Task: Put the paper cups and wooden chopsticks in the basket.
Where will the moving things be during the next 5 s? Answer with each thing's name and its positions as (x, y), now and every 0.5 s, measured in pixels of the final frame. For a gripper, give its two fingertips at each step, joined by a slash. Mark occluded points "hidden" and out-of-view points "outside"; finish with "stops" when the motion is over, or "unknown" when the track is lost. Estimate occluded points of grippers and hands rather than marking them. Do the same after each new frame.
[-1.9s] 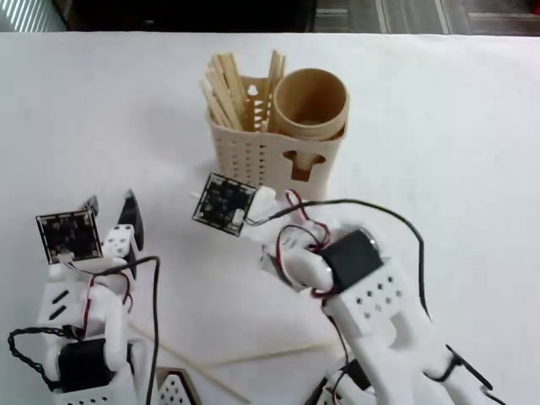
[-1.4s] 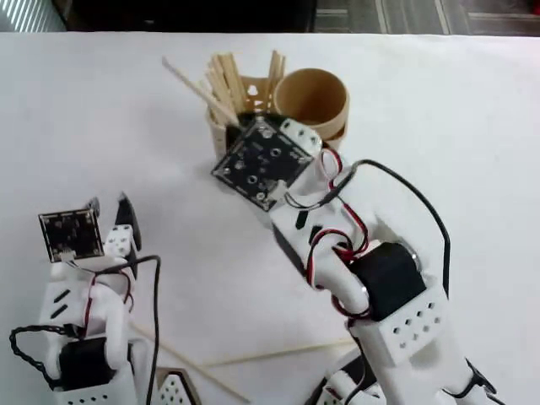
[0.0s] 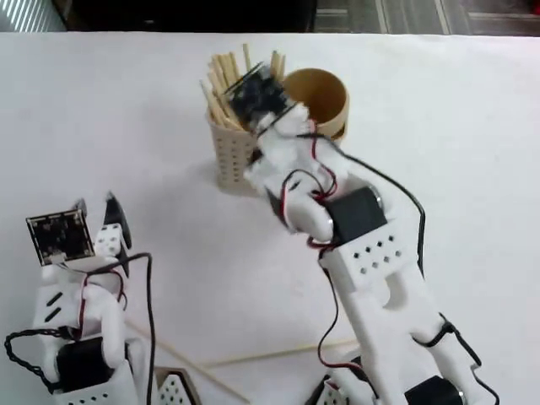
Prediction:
wooden chopstick: (280, 353) (280, 353) (280, 353) (280, 353) hidden hidden (207, 127) (236, 47) (250, 61) (246, 110) (246, 110)
left gripper: (82, 198)/(110, 192) (62, 205)/(89, 195) (52, 206)/(80, 195) (52, 206)/(80, 195) (52, 206)/(79, 195) (52, 206)/(80, 195) (54, 207)/(82, 196) (54, 208)/(82, 197) (54, 208)/(82, 197) (52, 208)/(80, 196) (44, 208)/(72, 196)
right gripper: (256, 149)/(266, 142) (245, 290)/(253, 278) (248, 349)/(253, 335) (259, 357)/(260, 350) (257, 333)/(259, 328) (228, 253)/(233, 249) (192, 133)/(198, 128) (225, 19)/(236, 17) (242, 48)/(254, 46) (235, 151)/(252, 141) (225, 290)/(236, 276)

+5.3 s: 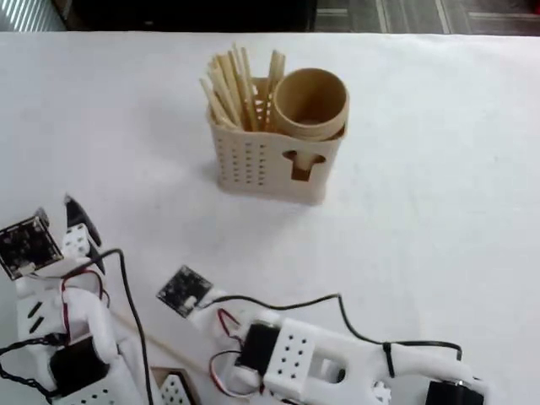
wooden chopstick: (181, 357) (179, 355) (178, 354) (178, 354) (177, 354) (196, 329) (214, 304) (218, 240) (230, 151) (241, 88) (251, 91)
left gripper: (40, 208)/(67, 196) (40, 208)/(66, 196) (36, 209)/(62, 196) (18, 213)/(41, 197) (0, 217)/(21, 197) (0, 217)/(21, 197) (0, 217)/(22, 197) (4, 215)/(28, 196) (7, 214)/(31, 196) stops
right gripper: (219, 373)/(227, 358) (211, 377)/(219, 363) (205, 379)/(213, 368) (202, 376)/(208, 367) (200, 372)/(203, 367) (220, 354)/(224, 349) (239, 335)/(244, 331) (240, 274)/(246, 270) (239, 181)/(247, 178) (241, 111)/(250, 108) (241, 90)/(252, 87)

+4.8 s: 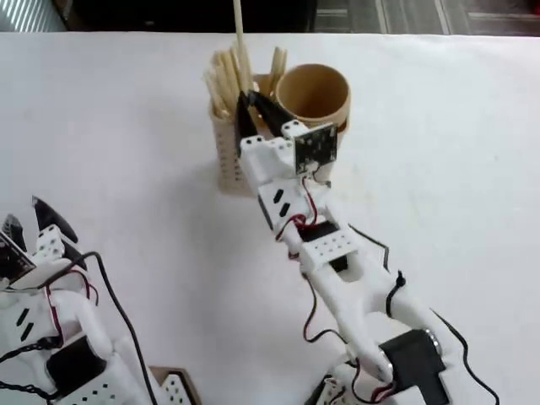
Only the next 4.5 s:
wooden chopstick: (245, 78) (262, 112) stops
left gripper: (9, 214)/(34, 197) (9, 214)/(34, 197) (26, 205)/(51, 190) (110, 188)/(137, 185) (129, 197)/(144, 196) (138, 210)/(151, 209) (156, 241)/(163, 242) (158, 264)/(165, 266) stops
right gripper: (242, 93)/(251, 91) (239, 86)/(254, 80) (243, 144)/(250, 143) (289, 188)/(294, 186) (319, 219)/(324, 218) (323, 256)/(328, 255) (330, 280)/(335, 279) stops

